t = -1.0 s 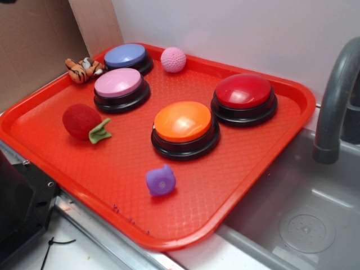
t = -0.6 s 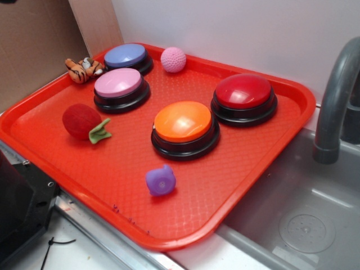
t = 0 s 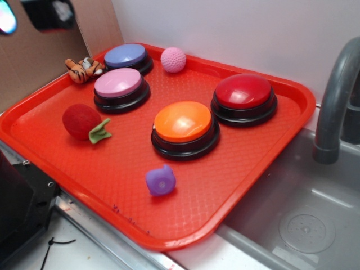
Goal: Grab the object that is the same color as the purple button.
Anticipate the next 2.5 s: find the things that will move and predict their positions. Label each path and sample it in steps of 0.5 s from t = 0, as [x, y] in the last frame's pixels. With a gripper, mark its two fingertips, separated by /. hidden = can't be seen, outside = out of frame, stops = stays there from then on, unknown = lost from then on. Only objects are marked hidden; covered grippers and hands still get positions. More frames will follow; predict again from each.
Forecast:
small purple rubber toy: [161, 181] [161, 181] [161, 181] [160, 178] [148, 165] [93, 90]
robot's right gripper: [22, 39]/[68, 34] [92, 116]/[143, 109] [143, 174]/[194, 169] [161, 190]/[199, 188] [144, 170]/[177, 172] [79, 79]/[110, 82]

